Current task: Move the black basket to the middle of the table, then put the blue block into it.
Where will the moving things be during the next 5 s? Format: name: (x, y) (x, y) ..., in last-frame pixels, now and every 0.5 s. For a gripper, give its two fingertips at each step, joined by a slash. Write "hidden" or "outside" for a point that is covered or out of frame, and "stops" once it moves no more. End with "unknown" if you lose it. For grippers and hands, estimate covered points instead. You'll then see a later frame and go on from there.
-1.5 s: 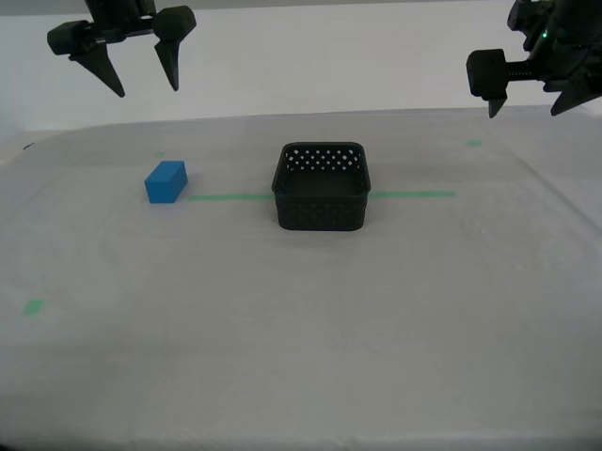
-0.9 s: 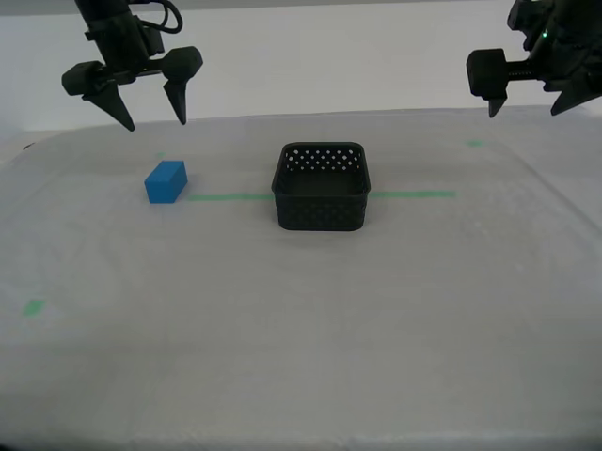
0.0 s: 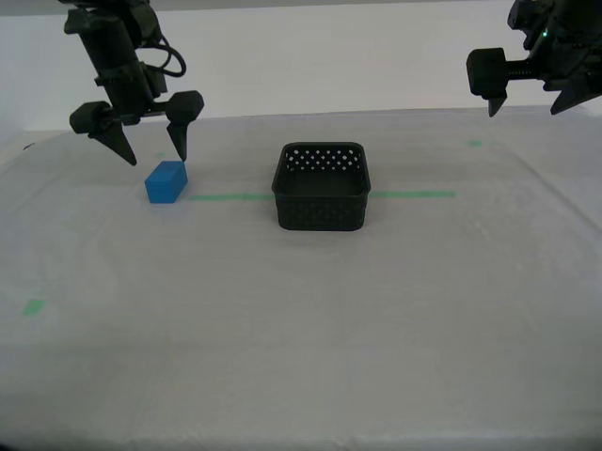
blue block: (167, 182) (167, 182) (167, 182) (167, 182) (166, 182) (166, 182) (167, 175) (169, 166) (171, 157) (202, 143) (243, 127)
left gripper: (134, 165)/(184, 161) (139, 173)/(187, 169) (143, 180)/(190, 177) (148, 188)/(193, 185) (151, 186)/(187, 185) (154, 185)/(182, 185) (156, 178)/(182, 179) (158, 169)/(184, 170) (159, 160)/(187, 162) (191, 148)/(218, 148) (232, 134)/(260, 132)

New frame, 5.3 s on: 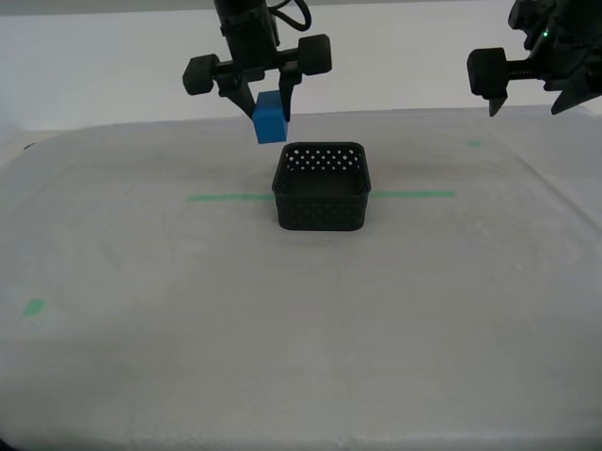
blue block: (270, 116) (285, 124) (301, 133) (315, 151) (319, 159) (318, 160) (321, 166) (326, 176) (328, 181) stops
left gripper: (260, 125)/(288, 122) (275, 133)/(303, 130) (290, 141)/(318, 137) (303, 158)/(331, 156) (307, 166)/(335, 164) (306, 166)/(334, 164) (302, 167)/(338, 165) (296, 168)/(345, 165) (293, 158)/(349, 154) (278, 122)/(335, 120) (239, 86)/(296, 86)

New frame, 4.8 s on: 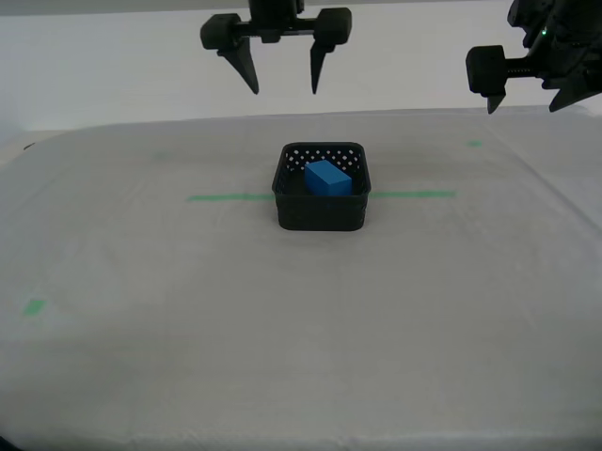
left gripper: (257, 94)/(314, 94) (209, 74)/(267, 74) (154, 73)/(213, 72) (119, 101)/(178, 99) (126, 116)/(182, 113) (126, 108)/(182, 106) stops

